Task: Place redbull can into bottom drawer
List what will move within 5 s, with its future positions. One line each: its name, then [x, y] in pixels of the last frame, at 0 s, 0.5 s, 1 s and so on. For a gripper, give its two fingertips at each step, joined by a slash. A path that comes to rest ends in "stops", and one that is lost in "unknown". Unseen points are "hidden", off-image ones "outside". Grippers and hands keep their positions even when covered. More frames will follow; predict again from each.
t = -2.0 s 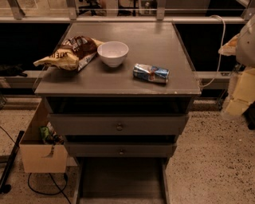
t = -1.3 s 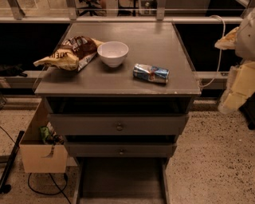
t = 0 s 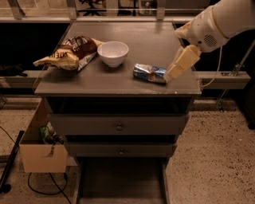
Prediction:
blue and silver Red Bull can: [151, 73] [151, 73] [151, 73] [151, 73] [151, 73] [151, 73] [151, 73] [151, 73] [151, 73] [152, 73] [156, 74]
robot gripper with yellow fingers: [167, 78]/[175, 33] [160, 83]/[170, 42] [158, 82]/[169, 45] [159, 78]/[170, 45] [157, 80]/[168, 49] [155, 84]/[165, 54] [152, 88]/[163, 59] [152, 85]/[158, 66] [153, 81]/[157, 69] [154, 81]/[158, 69] [158, 83]/[162, 71]

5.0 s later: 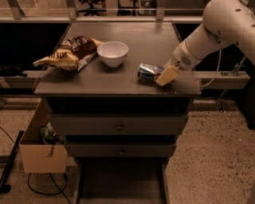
blue and silver Red Bull can: [156, 74] [165, 80] [174, 85] [179, 94] [175, 108] [166, 132] [157, 157] [145, 176] [137, 184] [140, 181] [145, 177]
robot gripper with yellow fingers: [158, 83]/[162, 71] [167, 90]/[172, 76] [175, 98]/[182, 82] [179, 107]/[187, 90] [175, 122]/[183, 106] [165, 145]/[174, 129] [156, 169]/[164, 153] [146, 188]/[153, 173] [139, 195]/[145, 182] [141, 191]/[147, 179] [145, 187]/[151, 175]

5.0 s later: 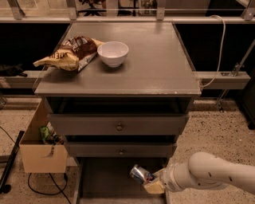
blue and silver Red Bull can: [145, 177] [141, 175] [139, 173] [137, 172] [135, 171] [133, 175] [132, 179] [131, 181] stops
robot gripper with yellow fingers: [145, 187]/[151, 175] [142, 184]/[148, 172] [139, 180]/[145, 169] [137, 179]/[143, 168] [135, 178]/[141, 168] [134, 182]/[139, 172] [132, 186]/[138, 177] [131, 188]/[137, 178] stops

